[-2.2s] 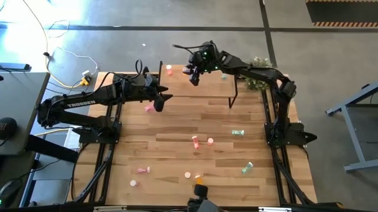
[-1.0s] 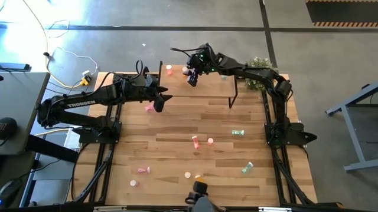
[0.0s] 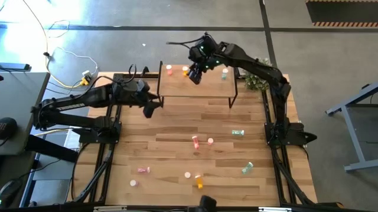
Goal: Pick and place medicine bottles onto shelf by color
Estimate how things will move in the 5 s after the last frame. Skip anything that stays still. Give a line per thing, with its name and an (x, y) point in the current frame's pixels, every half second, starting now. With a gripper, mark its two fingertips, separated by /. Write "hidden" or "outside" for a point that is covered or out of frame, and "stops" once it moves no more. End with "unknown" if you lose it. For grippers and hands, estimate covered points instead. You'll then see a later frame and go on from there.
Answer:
pink bottle with white cap: (144, 170) (144, 170) (144, 170) (144, 170) (144, 170) (144, 170) (154, 165) (167, 156) (180, 134) (182, 123) (181, 119)
robot's left gripper: (159, 98)/(162, 105) (146, 128)/(146, 136) (138, 147)/(137, 155) (140, 160)/(139, 169) (141, 164)/(140, 173) (141, 165)/(141, 171) (145, 171)/(144, 175) (168, 156)/(168, 160) (182, 136)/(182, 139) (185, 123)/(185, 128) (185, 119)/(185, 123)
robot's right gripper: (187, 75)/(190, 70) (189, 99)/(191, 93) (189, 113)/(191, 107) (189, 112)/(191, 105) (195, 102)/(197, 94) (199, 98)/(202, 91) (201, 102)/(202, 95) (201, 108)/(201, 101) (197, 116)/(195, 108) (189, 118)/(187, 109) (183, 120)/(182, 112)

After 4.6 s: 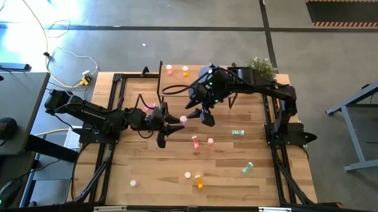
pink bottle with white cap: (182, 122) (181, 118) (181, 117) (181, 117) (184, 111) (211, 85) (219, 71) (211, 70) (207, 71) stops
robot's left gripper: (185, 122)/(185, 126) (185, 119)/(185, 123) (185, 118)/(185, 122) (184, 117)/(185, 122) (182, 113)/(182, 122) (176, 106)/(176, 116) (171, 92)/(175, 100) (168, 82)/(174, 90) stops
robot's right gripper: (188, 118)/(187, 110) (182, 120)/(181, 112) (180, 121)/(179, 115) (180, 119)/(180, 115) (184, 112)/(184, 108) (205, 86)/(206, 81) (219, 71)/(221, 66) (207, 70)/(208, 66) (202, 74)/(203, 71) stops

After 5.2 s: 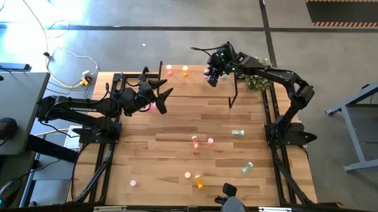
robot's left gripper: (168, 81)/(174, 88) (168, 81)/(174, 88) (168, 82)/(174, 89) (164, 94)/(168, 102) (160, 100)/(163, 108) (159, 100)/(162, 108) (159, 100)/(162, 108) (159, 101)/(162, 109) (167, 109)/(168, 117) (179, 122)/(181, 129) (188, 132)/(189, 140)
robot's right gripper: (204, 74)/(206, 71) (204, 75)/(207, 70) (204, 69)/(207, 64) (208, 86)/(211, 81) (212, 117)/(215, 111) (225, 134)/(230, 130) (236, 145)/(242, 142) (246, 157)/(251, 153) (258, 164)/(262, 158) (264, 164)/(267, 157) (262, 168)/(263, 160)

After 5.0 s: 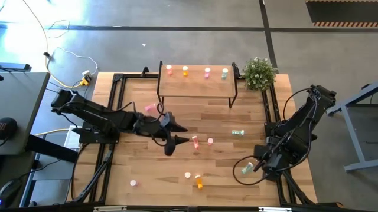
robot's left gripper: (188, 132)/(189, 140) (187, 134)/(188, 143) (185, 130)/(187, 138) (185, 129)/(187, 138) (186, 126)/(187, 135) (186, 124)/(187, 134) (185, 125)/(186, 134) (183, 129)/(183, 137) (182, 127)/(183, 134) (184, 126)/(187, 128) (189, 124)/(192, 123)
robot's right gripper: (262, 168)/(263, 160) (258, 163)/(258, 156) (245, 147)/(246, 140) (242, 137)/(242, 130) (241, 135)/(242, 129) (239, 136)/(240, 130) (238, 135)/(239, 132) (235, 136)/(236, 134) (217, 130)/(218, 128) (208, 122)/(208, 119) (200, 119)/(199, 116)

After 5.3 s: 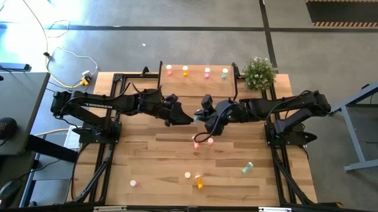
green bottle with white cap: (197, 116) (194, 115) (193, 115) (193, 114) (193, 113) (194, 109) (195, 106) (195, 105) (195, 98) (195, 93) (194, 94)
robot's left gripper: (191, 123)/(194, 121) (192, 122)/(195, 119) (193, 121)/(195, 118) (194, 122)/(195, 120) (195, 121)/(196, 120) (195, 117)/(196, 116) (195, 114)/(195, 113) (195, 112)/(195, 113) (195, 99)/(195, 102) stops
robot's right gripper: (196, 117)/(195, 115) (192, 115)/(191, 113) (192, 115)/(191, 113) (192, 115)/(191, 113) (193, 114)/(191, 111) (195, 111)/(193, 104) (198, 99)/(198, 93) (200, 94)/(203, 86) (206, 88)/(211, 83) (199, 93)/(203, 88) (196, 95)/(199, 89)

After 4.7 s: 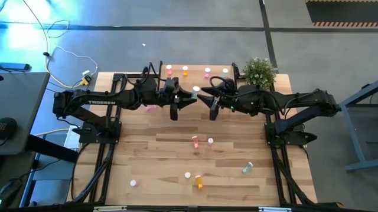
green bottle with white cap: (195, 94) (194, 95) (194, 94) (194, 94) (194, 94) (200, 87) (229, 63) (232, 70) (228, 82) stops
robot's left gripper: (197, 96)/(197, 100) (197, 99)/(198, 102) (197, 98)/(198, 102) (197, 98)/(198, 101) (197, 97)/(198, 101) (197, 95)/(198, 103) (193, 80)/(195, 88) (187, 72)/(190, 80) stops
robot's right gripper: (198, 95)/(201, 89) (193, 95)/(196, 89) (194, 94)/(198, 88) (191, 95)/(194, 90) (192, 94)/(194, 91) (196, 87)/(198, 85) (227, 59)/(230, 56) (231, 68)/(234, 66) (226, 81)/(228, 80) (223, 82)/(225, 81) (222, 81)/(225, 79)

